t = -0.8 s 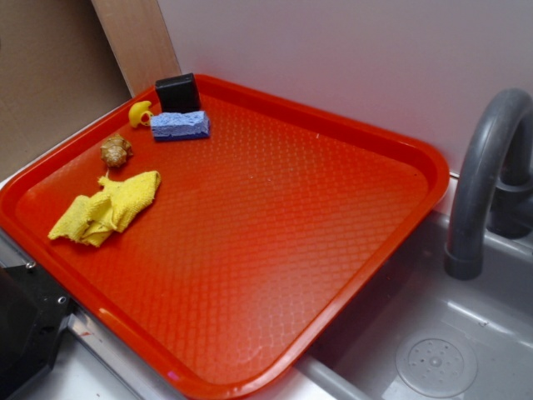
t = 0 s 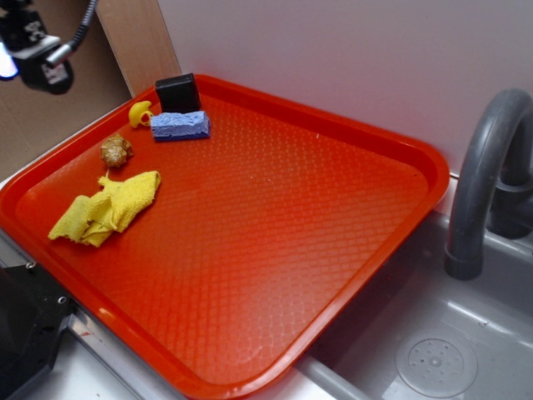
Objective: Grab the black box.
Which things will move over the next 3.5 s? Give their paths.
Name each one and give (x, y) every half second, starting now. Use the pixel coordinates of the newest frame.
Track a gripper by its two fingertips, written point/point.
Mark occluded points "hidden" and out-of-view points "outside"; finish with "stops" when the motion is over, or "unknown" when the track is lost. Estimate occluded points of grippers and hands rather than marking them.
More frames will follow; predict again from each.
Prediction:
black box: (178, 94) (178, 94) (178, 94) (178, 94) (178, 94) (180, 94) (180, 92) (143, 76)
blue sponge: (180, 126) (180, 126) (180, 126) (180, 126) (181, 126) (186, 135) (190, 146) (189, 149)
robot's right gripper: (12, 77)/(53, 86) (80, 70)/(121, 81) (125, 50)/(149, 77) (139, 47)/(151, 73) (153, 56)/(161, 82) (182, 84)/(190, 111) (193, 87)/(200, 106) (168, 81)/(173, 99)

